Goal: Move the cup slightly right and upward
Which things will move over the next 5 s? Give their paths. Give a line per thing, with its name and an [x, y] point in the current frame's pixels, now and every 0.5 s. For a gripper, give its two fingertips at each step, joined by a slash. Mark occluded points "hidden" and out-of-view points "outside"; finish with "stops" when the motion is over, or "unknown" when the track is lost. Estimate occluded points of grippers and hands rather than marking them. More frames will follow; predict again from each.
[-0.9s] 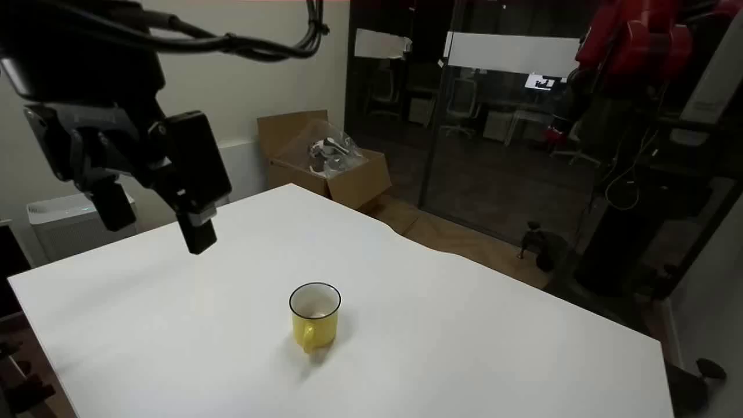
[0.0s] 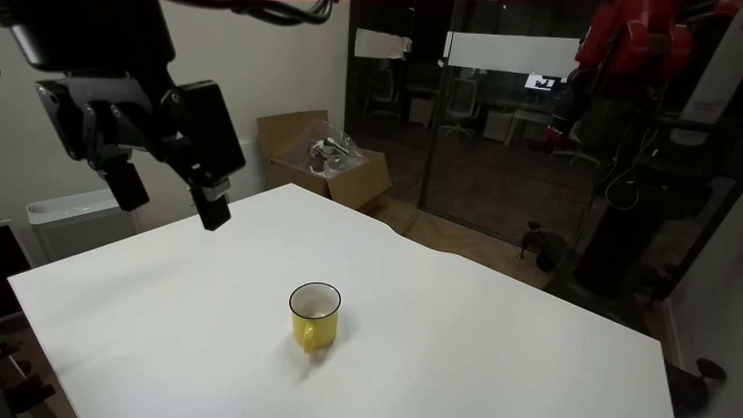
black two-finger gripper: [136, 207]/[218, 225] [140, 208]/[222, 226] [196, 222]/[273, 244] [247, 217]/[316, 237] [295, 231]/[354, 254] [297, 244]/[351, 270] [308, 268]/[356, 293] [318, 284]/[363, 309] [314, 294]/[358, 317] [312, 315]/[351, 339] [321, 321]/[344, 339]

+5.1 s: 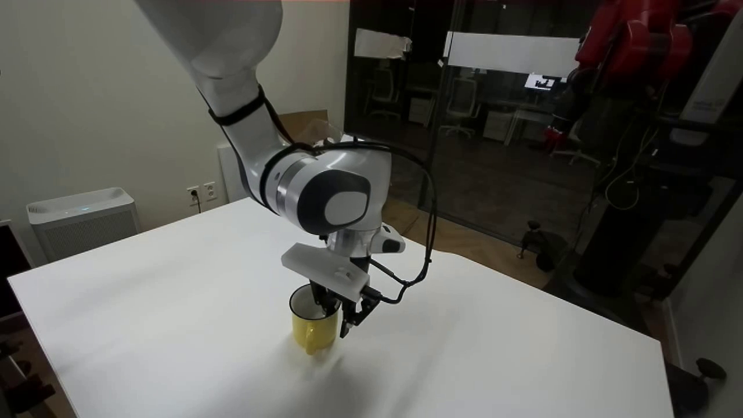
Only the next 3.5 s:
yellow mug: [315, 317] [317, 318] [328, 307] [358, 296] [391, 298] [398, 304] [405, 310] [410, 315]
black two-finger gripper: [324, 322]/[342, 338] [332, 329]/[337, 332] [340, 319]/[345, 323] [366, 309]/[370, 314] [394, 311]/[397, 316] [401, 317]/[402, 321] [408, 322]/[407, 326] [412, 325]/[410, 330]

